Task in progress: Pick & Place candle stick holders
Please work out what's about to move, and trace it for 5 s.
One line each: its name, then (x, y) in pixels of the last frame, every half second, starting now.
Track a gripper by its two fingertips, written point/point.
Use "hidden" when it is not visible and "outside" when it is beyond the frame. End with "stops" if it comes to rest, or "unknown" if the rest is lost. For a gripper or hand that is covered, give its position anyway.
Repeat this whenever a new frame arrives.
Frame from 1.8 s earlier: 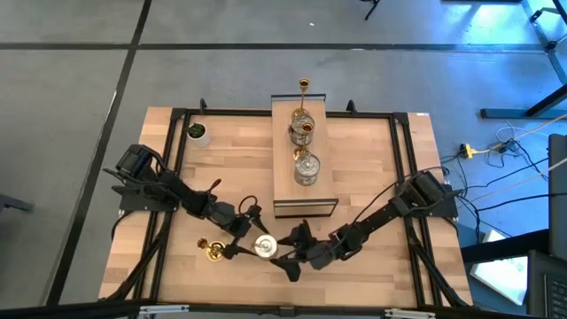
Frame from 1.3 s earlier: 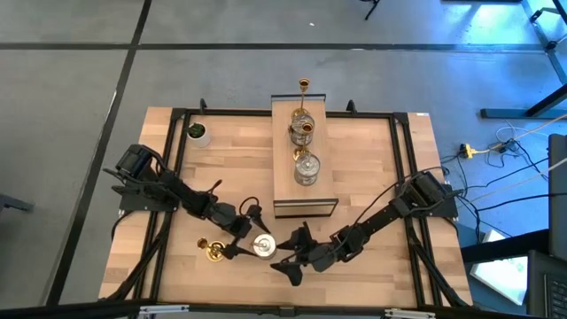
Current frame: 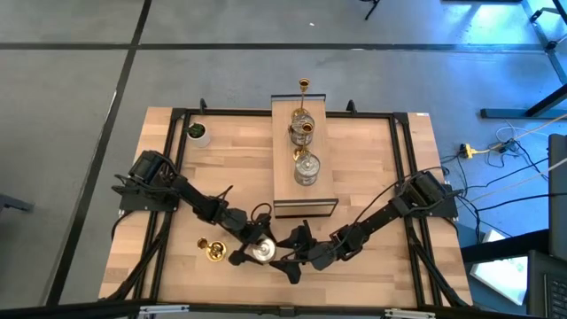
glass candle jar with lid: (263, 249) (264, 248) (263, 246) (257, 235) (254, 201) (265, 171) (273, 150) (276, 148) (278, 150) stops
robot's left gripper: (277, 244)/(263, 265) (275, 244)/(263, 264) (275, 244)/(264, 262) (267, 232)/(258, 252) (260, 191)/(257, 212) (267, 155)/(270, 175) (275, 140)/(281, 159) (280, 140)/(285, 159) stops
robot's right gripper: (269, 263)/(276, 245) (268, 260)/(275, 243) (268, 261)/(275, 243) (272, 272)/(278, 253) (273, 274)/(278, 255) (270, 280)/(271, 262) (293, 279)/(296, 253) (303, 268)/(309, 242) stops

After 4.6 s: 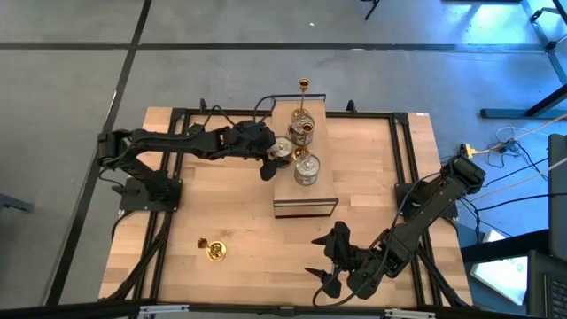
robot's left gripper: (284, 144)/(289, 162) (283, 142)/(288, 160) (284, 143)/(288, 161) (284, 143)/(289, 162) (284, 143)/(289, 162) (286, 145)/(290, 165) (285, 143)/(289, 164) (286, 147)/(289, 169) (282, 146)/(287, 167) (278, 145)/(282, 167) (271, 152)/(275, 173)

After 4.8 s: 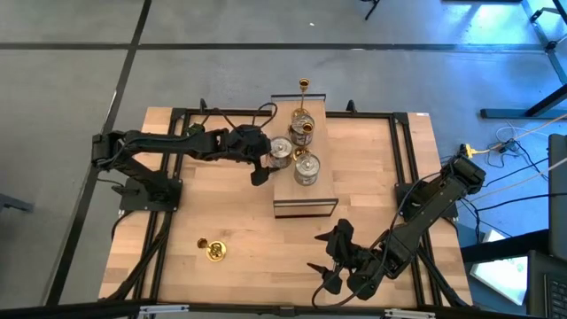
robot's left gripper: (275, 148)/(279, 170) (262, 148)/(265, 169) (258, 139)/(265, 159) (255, 147)/(260, 165) (260, 156)/(260, 159) (265, 159)/(265, 159) (270, 161)/(270, 161) (270, 157)/(270, 157) stops
robot's right gripper: (308, 263)/(316, 238) (309, 263)/(317, 238) (311, 261)/(320, 235) (313, 258)/(322, 233) (313, 256)/(322, 231) stops

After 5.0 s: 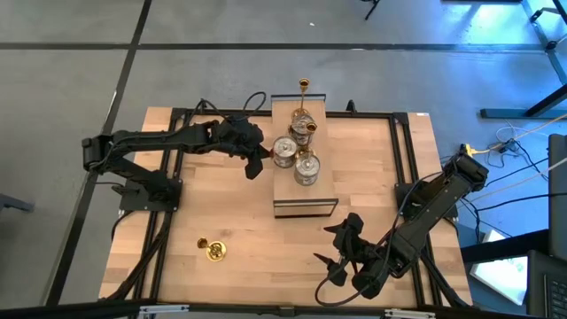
robot's left gripper: (272, 155)/(272, 155) (257, 150)/(257, 150) (237, 173)/(237, 173) (215, 190)/(215, 191) (212, 219)/(212, 219) (238, 235)/(238, 235) (221, 238)/(220, 240) (221, 246)/(215, 257) (221, 243)/(215, 253) (215, 245)/(209, 255) (215, 245)/(208, 256)
robot's right gripper: (315, 253)/(324, 229) (315, 256)/(324, 231) (304, 257)/(313, 233) (290, 252)/(299, 231) (279, 265)/(286, 246) (283, 282)/(288, 259) (297, 305)/(299, 277) (300, 308)/(301, 279) (303, 313)/(303, 283) stops

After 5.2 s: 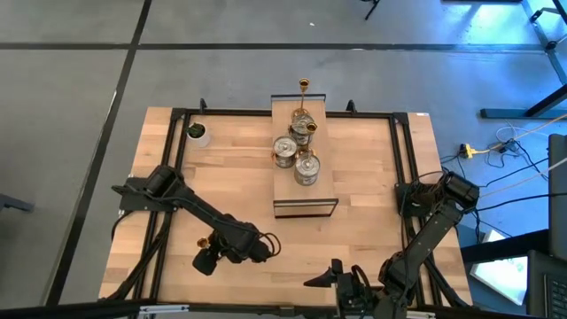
brass candlestick holder: (212, 249) (212, 249) (212, 249) (212, 249) (217, 252) (227, 256) (242, 225) (256, 193) (256, 188) (257, 186) (262, 185)
robot's left gripper: (208, 243)/(202, 253) (212, 247)/(206, 256) (210, 246)/(205, 255) (206, 247)/(202, 254) (209, 249)/(205, 255) (213, 256)/(213, 256) (252, 249)/(252, 249) (275, 207)/(275, 207) (273, 194)/(273, 194) (285, 188)/(285, 188) (291, 199)/(291, 199)
robot's right gripper: (304, 315)/(304, 284) (304, 315)/(304, 284) (304, 315)/(304, 284) (304, 315)/(304, 284) (303, 314)/(304, 283) (304, 313)/(304, 282) (304, 310)/(305, 280) (303, 306)/(305, 277) (313, 269)/(319, 243) (300, 236)/(307, 212) (293, 206)/(302, 191)

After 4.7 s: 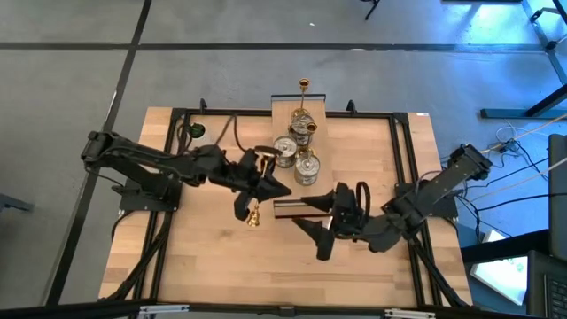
brass candlestick holder: (261, 182) (262, 187) (262, 189) (262, 190) (262, 191) (262, 191) (270, 196) (286, 198) (293, 199) (299, 201) (303, 204)
robot's left gripper: (290, 193)/(290, 193) (291, 200)/(291, 201) (290, 203)/(290, 203) (290, 204)/(290, 204) (290, 204)/(290, 204) (288, 210)/(288, 210) (288, 197)/(284, 209) (288, 193)/(286, 206) (286, 214)/(282, 227) (297, 205)/(300, 220) (301, 210)/(302, 216)
robot's right gripper: (293, 221)/(302, 202) (285, 198)/(293, 184) (268, 183)/(274, 169) (261, 183)/(268, 170) (259, 180)/(262, 175) (260, 180)/(260, 180) (269, 187)/(269, 187) (286, 197)/(286, 196) (292, 204)/(293, 203) (299, 197)/(300, 196) (302, 199)/(302, 198)

